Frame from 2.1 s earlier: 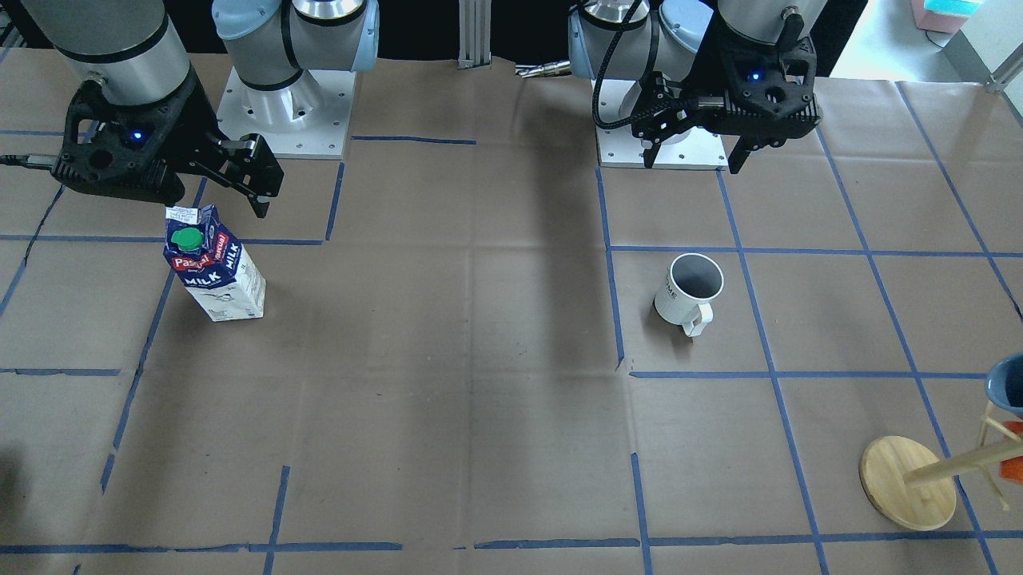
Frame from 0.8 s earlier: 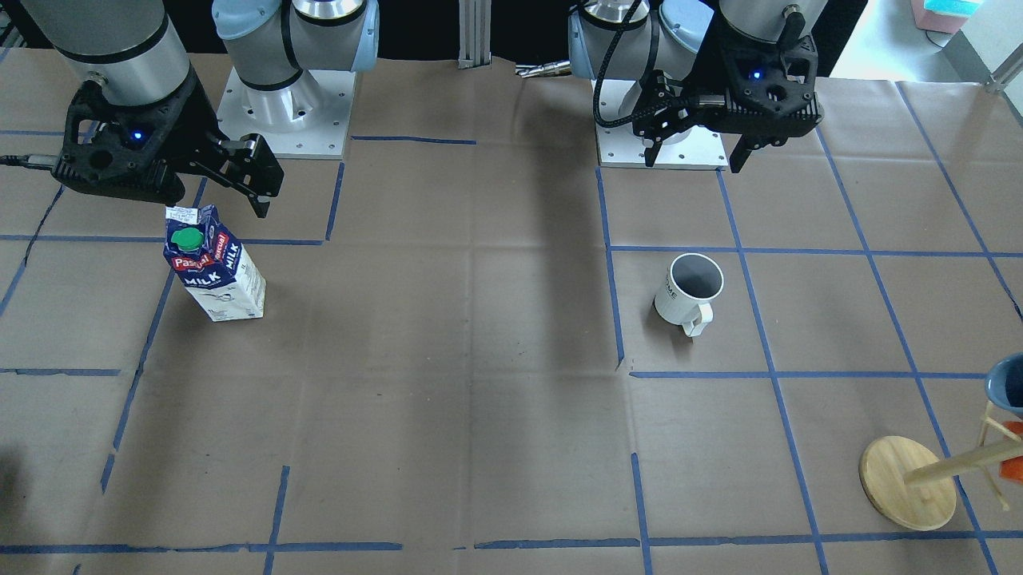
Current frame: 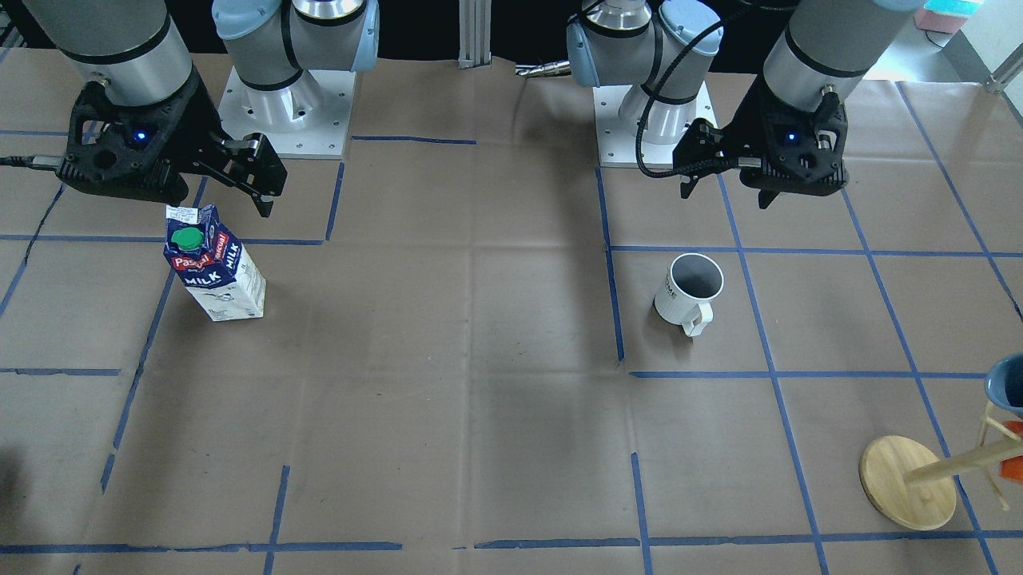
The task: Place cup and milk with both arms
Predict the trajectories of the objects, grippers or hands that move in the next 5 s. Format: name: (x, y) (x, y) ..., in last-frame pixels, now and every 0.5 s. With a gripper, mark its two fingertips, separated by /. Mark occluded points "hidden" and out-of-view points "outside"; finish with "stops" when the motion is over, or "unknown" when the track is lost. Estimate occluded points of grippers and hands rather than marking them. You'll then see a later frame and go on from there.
white mug: (689, 292) (689, 292) (689, 292) (690, 293) (693, 297) (696, 301) (656, 339) (603, 388) (557, 427) (531, 442) (505, 456)
robot's left gripper: (755, 201)/(684, 193) (757, 246)/(696, 240) (761, 263)/(706, 261) (755, 274)/(702, 273) (747, 284)/(700, 283) (727, 289)/(715, 289) (733, 307)/(731, 307) (671, 361)/(668, 361) (578, 426)/(575, 426) (529, 457)/(526, 457) (526, 457)/(523, 457)

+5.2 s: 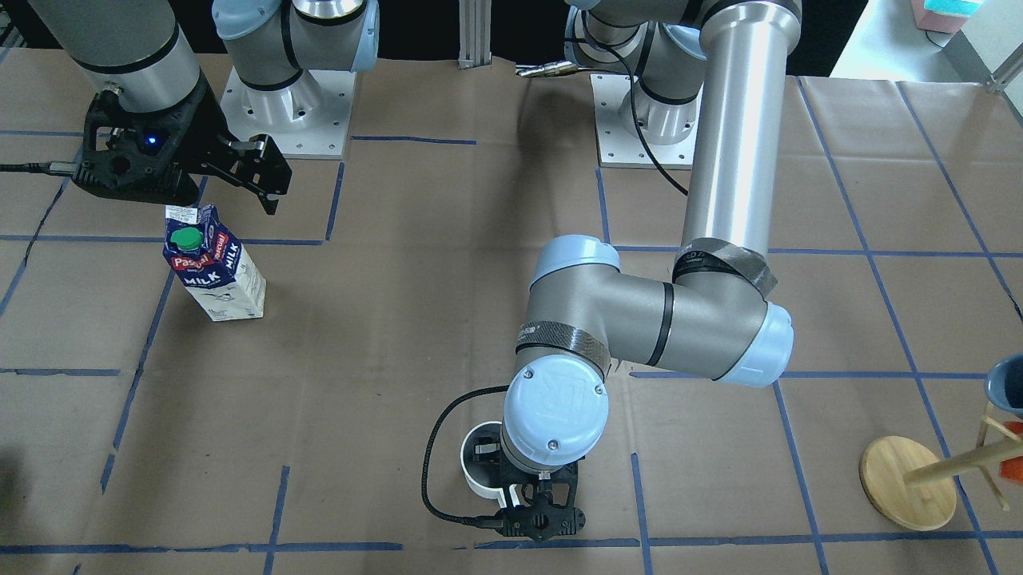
milk carton with green cap: (216, 265) (216, 265) (216, 265) (216, 265) (216, 265) (216, 265) (216, 265) (216, 265) (216, 267) (184, 248) (251, 308)
robot's left gripper: (526, 456)/(524, 456) (535, 457)/(515, 457) (579, 413)/(510, 414) (659, 242)/(574, 239) (672, 155)/(594, 152) (683, 160)/(610, 159) stops
robot's right gripper: (271, 208)/(190, 199) (271, 207)/(190, 199) (252, 200)/(169, 196) (190, 174)/(108, 175) (192, 191)/(113, 196) (225, 231)/(155, 239) (239, 241)/(173, 249) (237, 242)/(175, 249) (213, 247)/(187, 250) (173, 221)/(145, 222) (206, 276)/(176, 276)

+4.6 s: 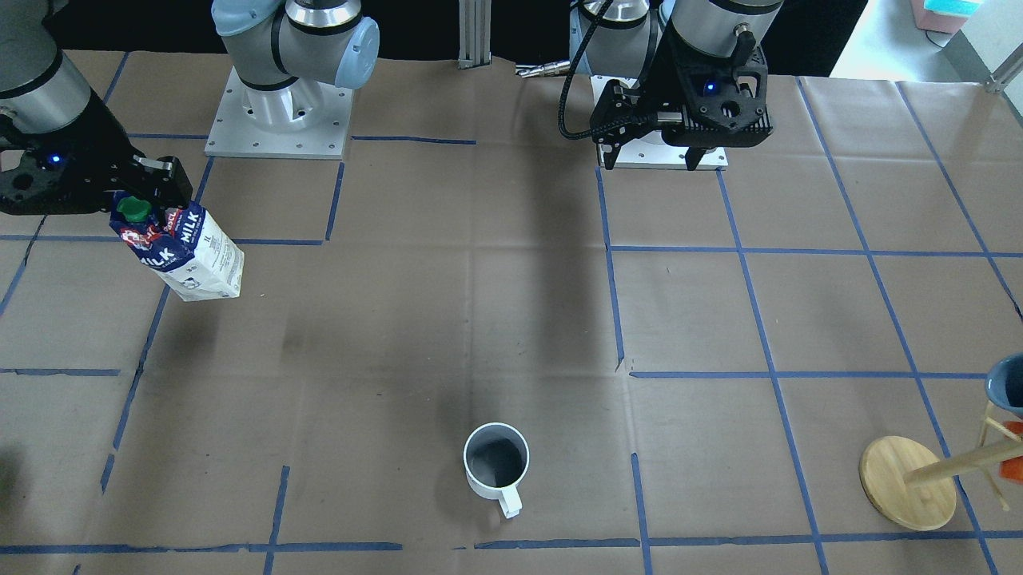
milk carton with green cap: (181, 246) (260, 315) (338, 385) (387, 419) (410, 434) (425, 446) stops
robot's right gripper: (172, 224)/(144, 225) (215, 285)/(185, 285) (334, 379)/(301, 378) (395, 416)/(364, 414) (425, 445)/(395, 443) (444, 452)/(402, 449) (447, 432)/(366, 429) (353, 348)/(261, 351) (266, 217)/(180, 217) (282, 190)/(205, 184) (289, 189)/(213, 184)

